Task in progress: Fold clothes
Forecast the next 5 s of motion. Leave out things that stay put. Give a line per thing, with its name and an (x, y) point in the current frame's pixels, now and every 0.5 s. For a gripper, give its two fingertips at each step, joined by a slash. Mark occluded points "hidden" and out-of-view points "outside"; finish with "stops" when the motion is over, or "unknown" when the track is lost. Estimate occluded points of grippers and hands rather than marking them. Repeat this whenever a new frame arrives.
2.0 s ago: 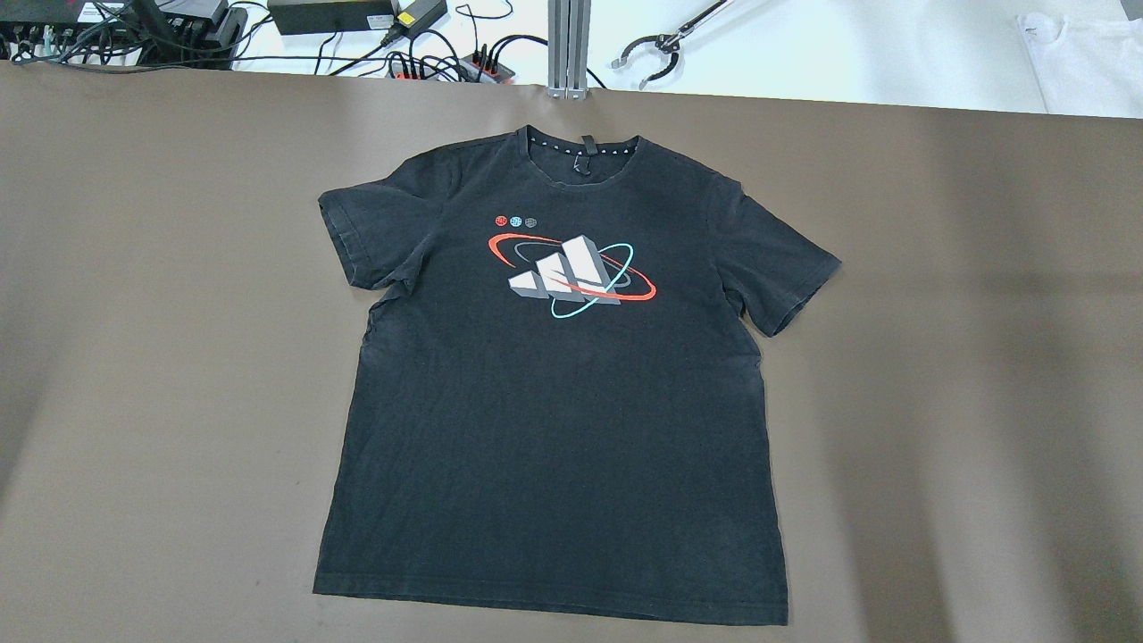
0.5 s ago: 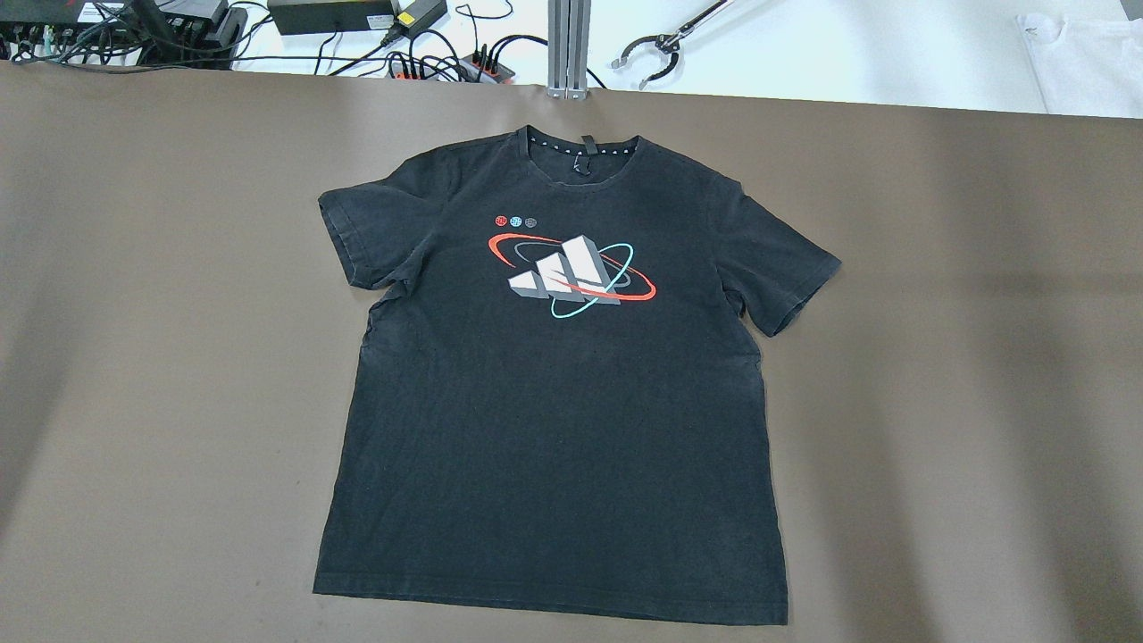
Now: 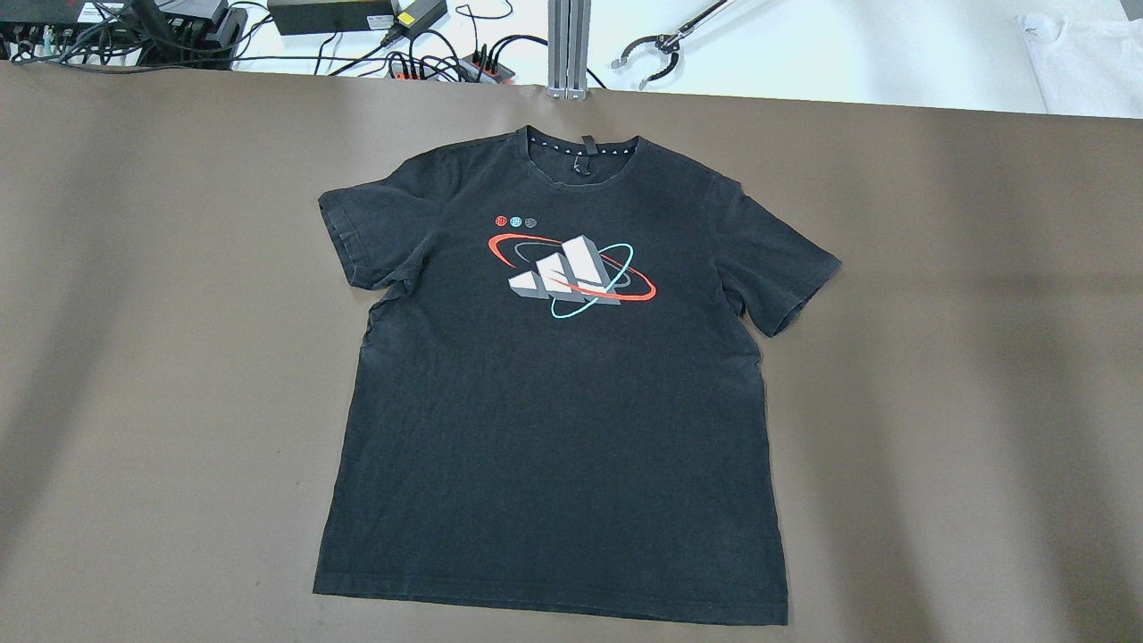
robot's left gripper: outside outside (68, 114)/(128, 147) (214, 166)/(266, 190) (272, 167)/(322, 187) (303, 187)/(343, 203) (317, 202)/(341, 212) (323, 201)/(331, 204) (328, 200)/(330, 200) (355, 182)/(356, 182) (418, 176)/(419, 176)
robot's right gripper: outside outside (1138, 207)/outside (944, 236)/(1010, 226) (901, 248)/(963, 240) (896, 250)/(957, 242) (892, 252)/(953, 244) stops

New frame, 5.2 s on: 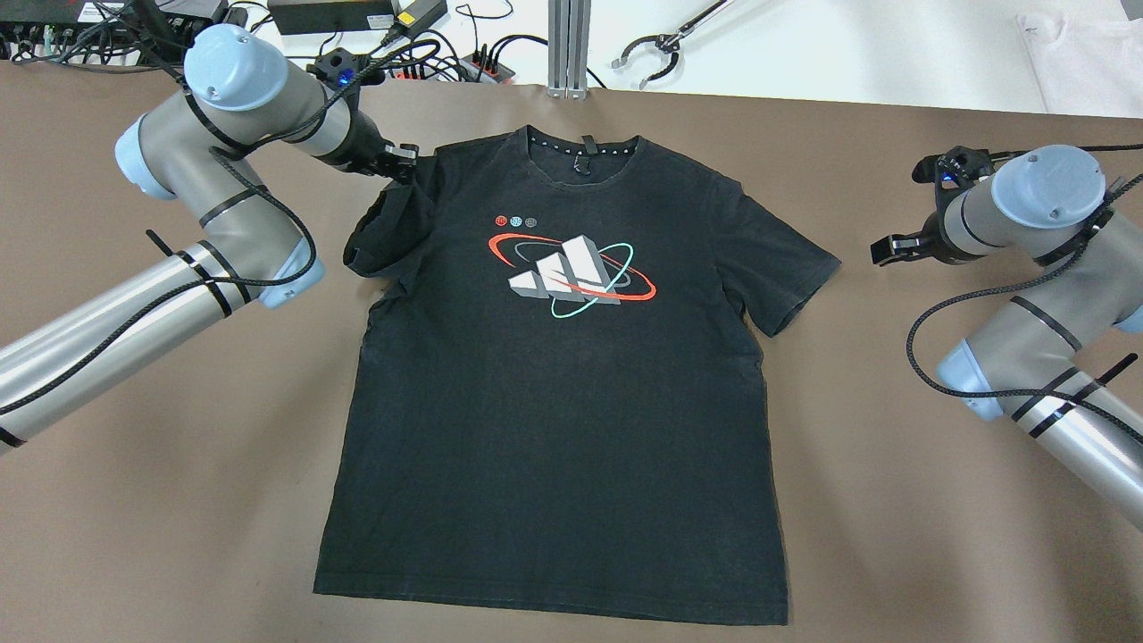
robot's left gripper: (445, 183)/(446, 182) (504, 209)/(506, 209) (515, 224)/(523, 224) (508, 219)/(560, 214) (502, 221)/(561, 214) (501, 222)/(561, 215) (501, 222)/(560, 215) (501, 221)/(560, 215) (494, 216)/(554, 209) (462, 206)/(520, 203) (429, 198)/(487, 198)
robot's right gripper: (885, 253)/(947, 246) (882, 255)/(943, 247) (878, 258)/(938, 250) (870, 255)/(930, 247) (838, 231)/(895, 230) (818, 238)/(862, 243) (819, 250)/(851, 255) (830, 251)/(835, 252) (815, 238)/(816, 238) (749, 188)/(749, 188) (664, 199)/(665, 199)

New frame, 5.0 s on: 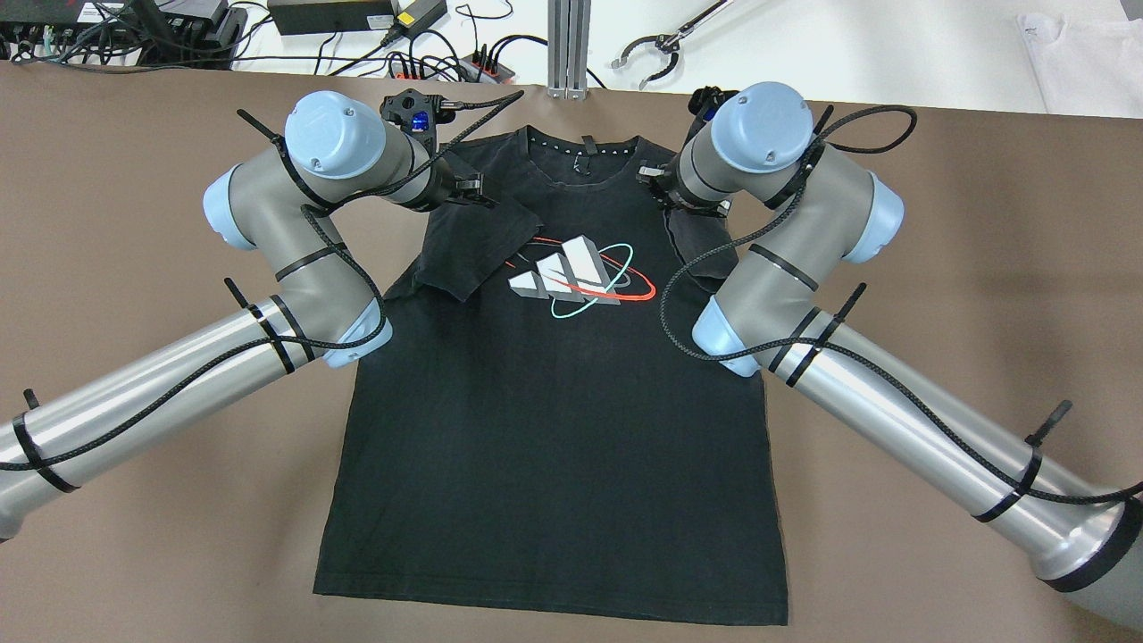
robot's left gripper: (429, 198)/(486, 198) (427, 198)/(484, 199) (428, 198)/(485, 199) (431, 204)/(488, 203) (406, 227)/(464, 223) (372, 318)/(428, 299) (321, 436)/(377, 410) (303, 537)/(360, 511) (294, 582)/(351, 558) (302, 590)/(353, 569) (310, 582)/(333, 573)
robot's right gripper: (662, 200)/(663, 200) (638, 208)/(639, 209) (625, 201)/(626, 202) (600, 192)/(636, 206) (570, 228)/(627, 249) (604, 327)/(661, 352) (658, 431)/(714, 464) (687, 503)/(741, 536) (724, 519)/(775, 551) stops

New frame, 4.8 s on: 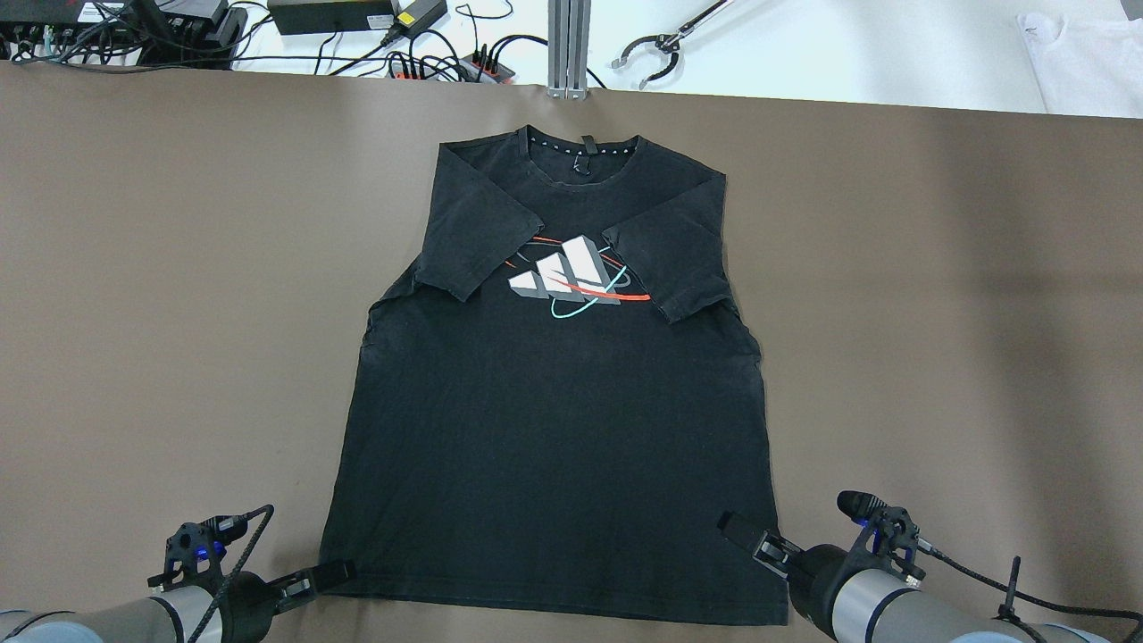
robot's left gripper: (309, 587)/(349, 570) (303, 589)/(324, 581) (307, 598)/(326, 590) stops
robot's right gripper: (726, 519)/(778, 552) (726, 519)/(778, 552) (727, 520)/(778, 552) (727, 520)/(779, 552) (728, 520)/(780, 552) (731, 520)/(782, 552) (758, 533)/(810, 564) (783, 588)/(836, 617) (780, 611)/(814, 632) (779, 613)/(807, 630) (777, 618)/(787, 624)

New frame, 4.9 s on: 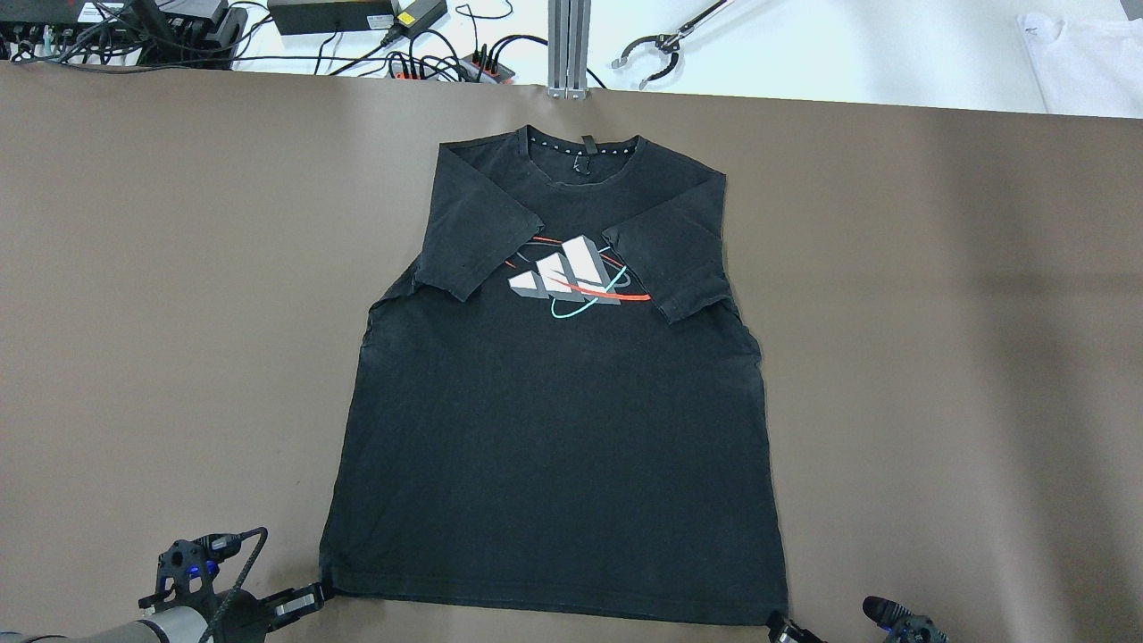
dark printed T-shirt: (563, 393) (563, 393) (563, 393) (564, 369) (563, 366) (555, 401) (549, 436) (545, 455) (539, 419) (536, 393) (536, 383)
robot's left gripper: (328, 590)/(329, 590) (331, 588)/(332, 588) (328, 559)/(329, 558) (325, 462)/(327, 461) (316, 441)/(318, 441) (265, 592)/(267, 593) outside (290, 496)/(292, 496) (269, 363)/(271, 362) (268, 304)/(270, 303) (323, 248)/(325, 248)
robot's right gripper: (776, 617)/(789, 626) (779, 618)/(783, 620) (774, 601)/(775, 601) (797, 522)/(799, 522) (793, 478)/(795, 479) (779, 639)/(781, 639) outside outside (800, 540)/(802, 540) (803, 450)/(804, 450) (787, 369)/(789, 369)

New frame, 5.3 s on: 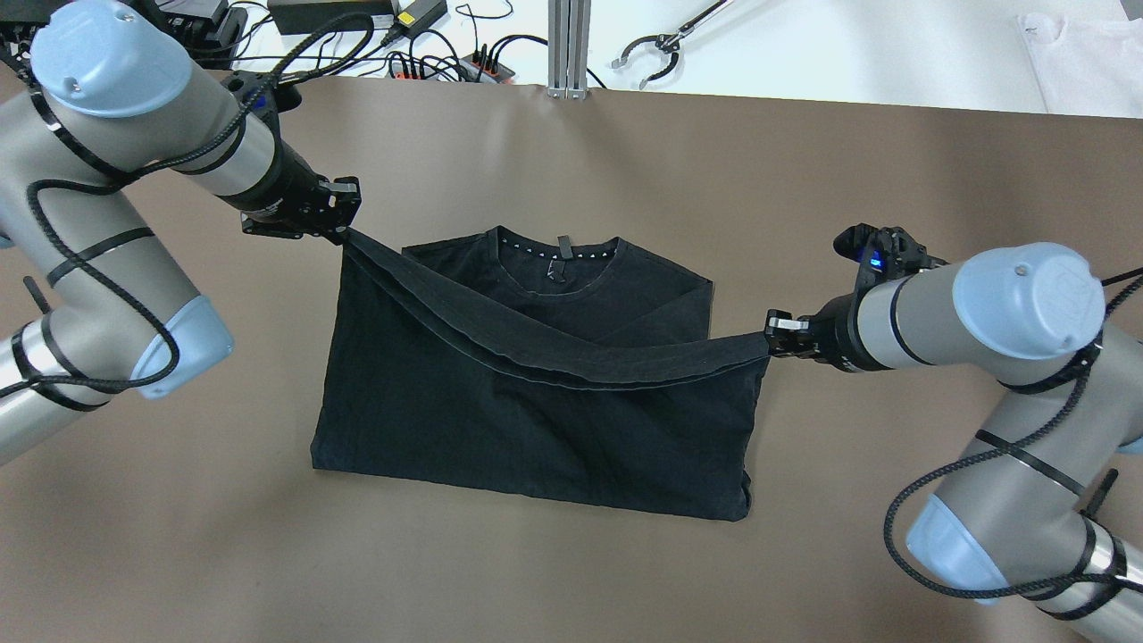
robot's left gripper: (346, 230)/(348, 230) (354, 237)/(355, 237) (357, 254)/(359, 254) (358, 255)/(359, 255) (359, 252)/(361, 252) (342, 242)/(381, 241) (309, 301)/(370, 303) (307, 406)/(364, 415) (316, 426)/(362, 435) (332, 436)/(352, 440) (331, 435)/(356, 440)
robot's right gripper: (771, 341)/(772, 342) (747, 328)/(748, 329) (753, 330)/(755, 330) (769, 309)/(770, 310) (783, 307)/(784, 308) (747, 288)/(766, 291) (699, 287)/(760, 296) (687, 298)/(748, 306) stops

